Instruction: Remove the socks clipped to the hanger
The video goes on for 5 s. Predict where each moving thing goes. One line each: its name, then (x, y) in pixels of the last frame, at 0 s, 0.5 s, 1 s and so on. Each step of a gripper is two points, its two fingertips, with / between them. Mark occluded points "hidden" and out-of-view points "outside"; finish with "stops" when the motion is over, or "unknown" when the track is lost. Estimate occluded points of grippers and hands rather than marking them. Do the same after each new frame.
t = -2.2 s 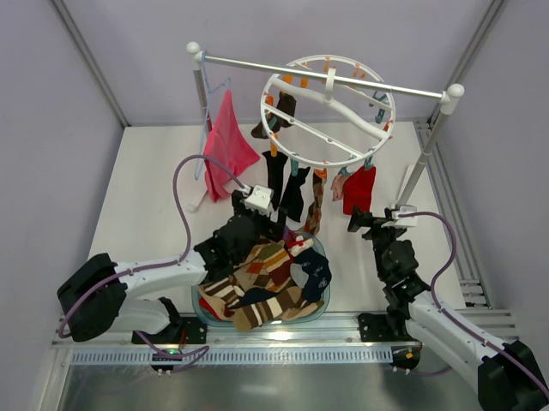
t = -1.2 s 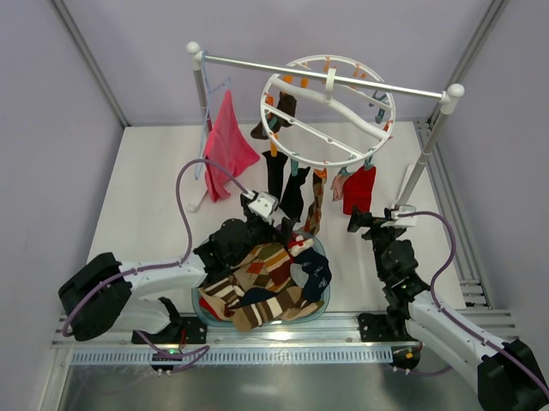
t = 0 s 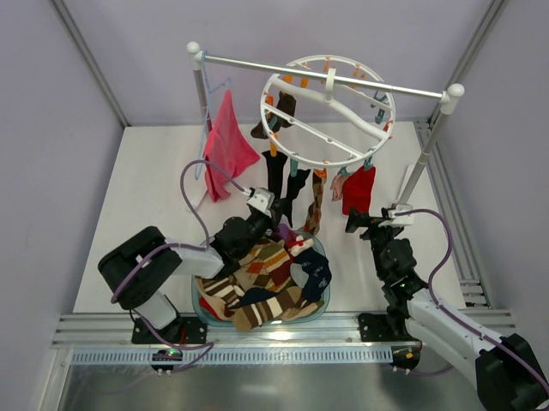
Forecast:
black sock: (293, 193) (284, 195) (279, 198) (287, 190) (295, 184) (296, 187) (299, 193) (304, 197) (312, 198) (312, 198) (300, 198)
brown argyle sock: (315, 204) (315, 204) (315, 204) (318, 202) (320, 200) (317, 203) (319, 203) (328, 199) (336, 199) (335, 200) (326, 202)
small pink sock: (338, 187) (337, 186) (337, 186) (341, 186) (344, 185) (341, 186) (342, 186) (349, 184) (354, 181) (353, 182) (345, 185)
robot's left gripper: (287, 199)/(287, 199) (278, 199)/(278, 199) (277, 211)/(277, 211) (287, 223)/(287, 223) (289, 226)/(289, 226) (277, 212)/(298, 232) (283, 202)/(307, 221) (280, 194)/(306, 210) (301, 200)/(324, 219) (317, 213)/(317, 213) (300, 207)/(319, 220)
robot's right gripper: (351, 206)/(382, 208) (322, 212)/(351, 202) (273, 199)/(305, 183) (275, 173)/(313, 171) (279, 170)/(308, 169) (289, 177)/(314, 172) (302, 187)/(330, 182) (300, 201)/(330, 194) (312, 196)/(349, 196) stops

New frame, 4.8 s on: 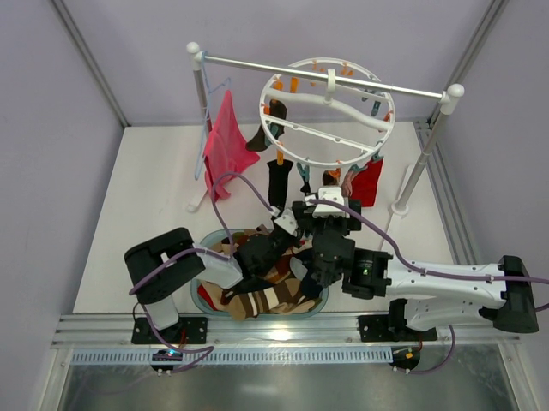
black sock: (305, 199) (294, 195) (295, 190) (300, 195) (308, 199) (302, 202) (292, 203) (291, 194) (292, 193) (296, 196) (308, 198)
brown argyle sock: (331, 201) (319, 202) (315, 200) (317, 200) (325, 201) (327, 201) (321, 202) (319, 209) stops
small pink sock: (348, 184) (339, 187) (334, 187) (338, 187) (349, 184) (349, 184) (342, 186) (336, 187) (337, 187) (340, 186) (343, 185)
robot's left gripper: (309, 212)/(312, 214) (293, 200)/(318, 215) (295, 190)/(309, 196) (306, 199)/(306, 199) (309, 217)/(309, 217) (318, 237)/(318, 237) (312, 236)/(312, 236) (270, 189)/(296, 203) (273, 166)/(299, 184) (286, 172)/(309, 189) (316, 204)/(316, 204)
robot's right gripper: (311, 197)/(348, 195) (313, 197)/(349, 196) (307, 202)/(344, 198) (310, 202)/(347, 199) (312, 201)/(350, 198) (306, 199)/(343, 197) (302, 192)/(340, 190) (327, 196)/(365, 197) (342, 210)/(378, 210) (339, 212)/(374, 210) (331, 213)/(367, 210)

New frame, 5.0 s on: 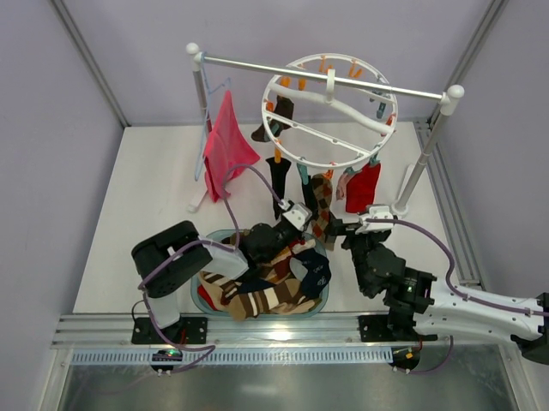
black sock: (309, 199) (316, 210) (322, 221) (322, 226) (322, 231) (317, 243) (296, 260) (263, 278) (262, 274) (272, 271) (264, 270)
brown argyle sock: (323, 210) (345, 204) (341, 204) hidden hidden hidden hidden (340, 204) (330, 207) (319, 207) (318, 207)
small pink sock: (343, 185) (367, 175) (360, 176) hidden (363, 180) (366, 178) (364, 177) (356, 180) (347, 186) (335, 187) (335, 189)
robot's left gripper: (318, 206)/(318, 206) (321, 216)/(321, 216) (333, 234)/(333, 234) (332, 238)/(332, 238) (332, 238)/(332, 238) (330, 242)/(330, 242) (297, 214)/(297, 214) (270, 230)/(270, 230) (274, 246)/(274, 246) (253, 240)/(284, 254) (246, 231)/(279, 243)
robot's right gripper: (330, 212)/(366, 209) (323, 198)/(361, 194) (321, 193)/(359, 190) (312, 191)/(349, 186) (312, 185)/(336, 181) (318, 180)/(331, 178) (324, 194)/(361, 190) (329, 206)/(364, 202) (334, 212)/(369, 209) stops

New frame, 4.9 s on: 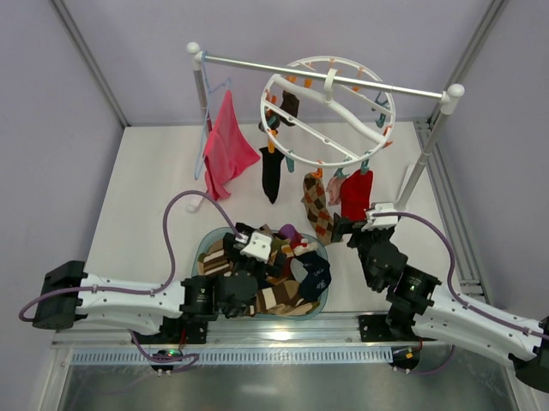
black sock: (264, 271) (262, 269) (253, 271) (255, 266) (256, 262) stops
brown argyle sock: (317, 207) (320, 208) (323, 209) (328, 209) (328, 211) (323, 211) (313, 211) (304, 210) (295, 210) stops
small pink sock: (335, 189) (338, 187) (344, 186) (343, 185) (343, 185) (344, 185) (330, 183) (318, 193) (308, 190) (315, 191) hidden
robot's left gripper: (246, 231)/(280, 244) (263, 230)/(294, 247) (294, 194)/(323, 213) (312, 186)/(339, 205) (312, 187)/(338, 203) (325, 191)/(326, 192) (317, 197)/(318, 198) (309, 195)/(309, 195) (303, 198)/(303, 198) (300, 199)/(300, 199) (297, 201)/(298, 202)
robot's right gripper: (336, 213)/(370, 211) (340, 212)/(374, 211) (358, 209)/(390, 213) (354, 209)/(387, 213) (352, 210)/(385, 213) (350, 210)/(383, 212) (335, 210)/(368, 206) (317, 189)/(351, 176) (300, 207)/(327, 184) (288, 204)/(314, 180) (280, 190)/(309, 170)

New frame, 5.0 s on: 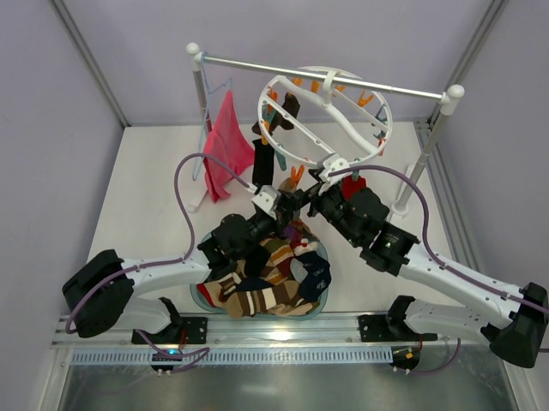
black sock: (256, 261) (256, 261) (256, 261) (256, 261) (256, 261) (256, 262) (254, 264) (251, 251) (261, 248) (263, 250) (265, 252)
brown argyle sock: (293, 211) (293, 210) (292, 210) (292, 212) (288, 216) (275, 228) (273, 238) (278, 251) (296, 253) stops
small pink sock: hidden hidden hidden hidden hidden (348, 182) (348, 185) (336, 187) (331, 188) stops
blue basket of socks: (260, 273) (260, 273) (260, 273) (260, 273) (260, 273) (260, 273) (260, 273) (264, 273) (282, 275) stops
robot's left gripper: (297, 201)/(298, 202) (298, 201)/(298, 202) (300, 203)/(300, 203) (300, 204)/(301, 204) (293, 207)/(293, 207) (282, 217)/(283, 217) (274, 225)/(274, 225) (265, 250)/(265, 250) (270, 247)/(283, 253) (254, 236)/(285, 251) (251, 235)/(282, 252)
robot's right gripper: (280, 190)/(309, 170) (283, 178)/(310, 164) (286, 170)/(304, 162) (292, 161)/(297, 159) (288, 170)/(314, 159) (295, 183)/(328, 169) (307, 193)/(339, 177) (306, 197)/(337, 180) (308, 196)/(340, 180) (311, 197)/(342, 181) (316, 197)/(348, 181)

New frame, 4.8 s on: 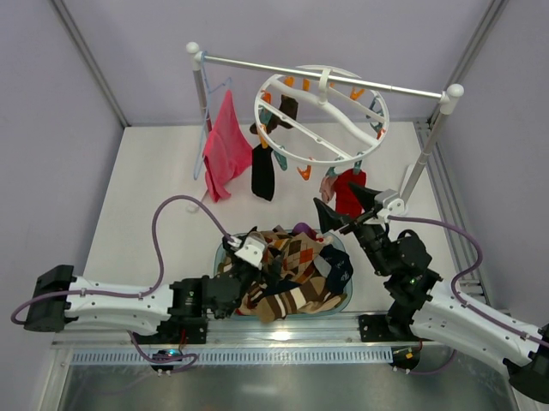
small pink sock: (328, 187) (333, 187) (337, 187) (339, 186) (338, 186) (337, 186) (334, 185) (326, 190) (317, 191) (316, 197) (318, 203)
robot's left gripper: (253, 234)/(284, 251) (229, 222)/(263, 235) (269, 221)/(300, 243) (313, 191)/(338, 216) (326, 188)/(348, 212) (329, 181)/(350, 197) (337, 178)/(339, 179) (331, 190)/(331, 190) (324, 193)/(324, 193) (320, 195)/(320, 195) (323, 201)/(323, 201)
robot's right gripper: (316, 197)/(348, 181) (316, 197)/(348, 181) (340, 200)/(373, 187) (345, 194)/(380, 188) (368, 192)/(402, 192) (371, 195)/(404, 194) (364, 197)/(397, 194) (344, 199)/(377, 191) (320, 201)/(351, 183) (306, 189)/(336, 172) (308, 184)/(337, 171)

